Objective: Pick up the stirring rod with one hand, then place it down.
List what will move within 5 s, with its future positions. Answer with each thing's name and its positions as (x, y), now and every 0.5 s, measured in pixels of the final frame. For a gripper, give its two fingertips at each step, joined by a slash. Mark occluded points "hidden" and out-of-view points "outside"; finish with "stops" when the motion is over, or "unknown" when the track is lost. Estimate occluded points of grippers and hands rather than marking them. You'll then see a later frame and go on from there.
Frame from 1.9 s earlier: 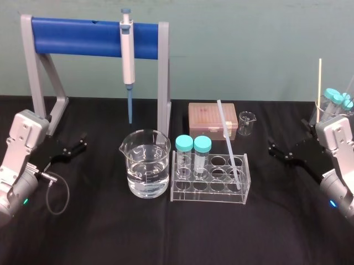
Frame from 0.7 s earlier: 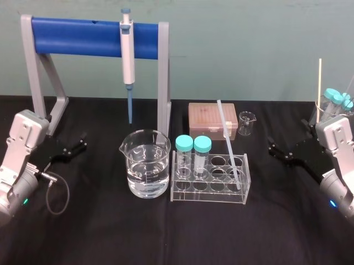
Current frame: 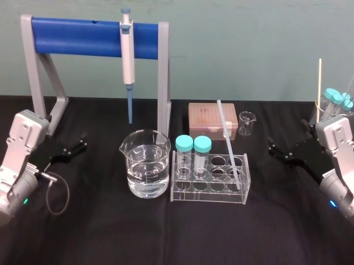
translucent white stirring rod: (229, 145) (229, 145) (229, 145) (229, 145) (229, 145) (229, 145) (229, 145) (229, 145) (231, 144) (230, 140) (232, 131)
robot's right gripper: (268, 137)/(299, 122) (268, 137)/(299, 122) (256, 123)/(286, 112) (223, 111)/(251, 101) (208, 116)/(235, 106) (205, 120)/(232, 110) (206, 119)/(231, 110) (212, 117)/(226, 112) (219, 116)/(222, 115) (219, 114)/(222, 113) (218, 109)/(220, 108)

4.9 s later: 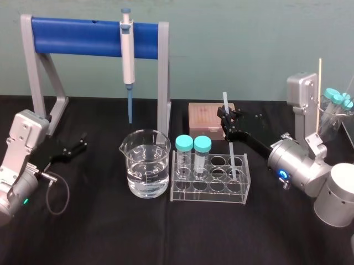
translucent white stirring rod: (230, 136) (240, 111) (250, 88) (257, 80) (258, 83) (258, 84) (258, 85) (256, 86) (254, 85) stops
robot's right gripper: (217, 109)/(220, 108) (225, 100)/(228, 99) (246, 51)/(249, 50) (252, 48)/(255, 47) (252, 51)/(255, 50) (252, 53)/(255, 52) (252, 53)/(255, 52) (250, 53)/(253, 53) (248, 53)/(251, 52) stops

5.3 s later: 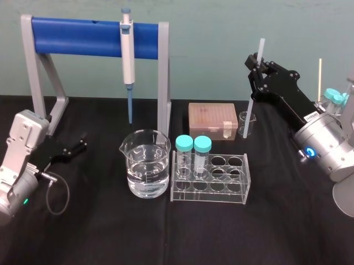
translucent white stirring rod: (254, 88) (251, 105) (246, 115) (242, 114) (238, 120) (236, 131) (234, 137) (234, 140) (232, 141) (227, 144) (226, 146)
robot's right gripper: (247, 56)/(250, 55) (243, 76)/(245, 74) (240, 86)/(242, 85) (235, 86)/(237, 85) (230, 93)/(232, 92) (226, 104)/(229, 103) (224, 110)/(226, 109) (224, 113)/(226, 112) (221, 113)/(227, 110) (214, 115)/(232, 106) (211, 117)/(236, 105)

